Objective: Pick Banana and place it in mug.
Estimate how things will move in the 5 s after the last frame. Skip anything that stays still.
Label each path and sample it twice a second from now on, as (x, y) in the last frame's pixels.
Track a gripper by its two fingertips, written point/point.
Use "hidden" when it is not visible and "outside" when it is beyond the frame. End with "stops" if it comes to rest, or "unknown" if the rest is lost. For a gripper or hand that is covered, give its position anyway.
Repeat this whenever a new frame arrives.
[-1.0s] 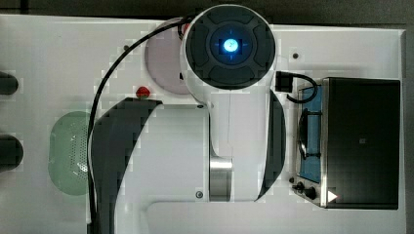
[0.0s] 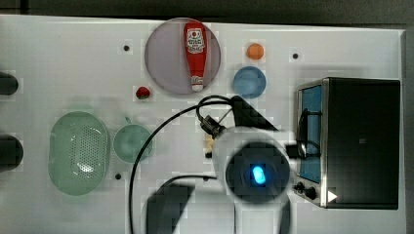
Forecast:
yellow peeled banana: (215, 142) hidden hidden hidden hidden hidden hidden hidden (135, 149) (133, 148) (139, 144)
gripper: (244, 155)/(215, 129) (232, 165)/(205, 156) (229, 143)/(203, 139) (221, 152)/(203, 149) (220, 144)/(209, 142) (228, 138)/(217, 135) (226, 143)/(210, 141) (175, 161)/(159, 158) (122, 159)/(108, 154) (132, 152)/(122, 147) (138, 149)/(122, 139)

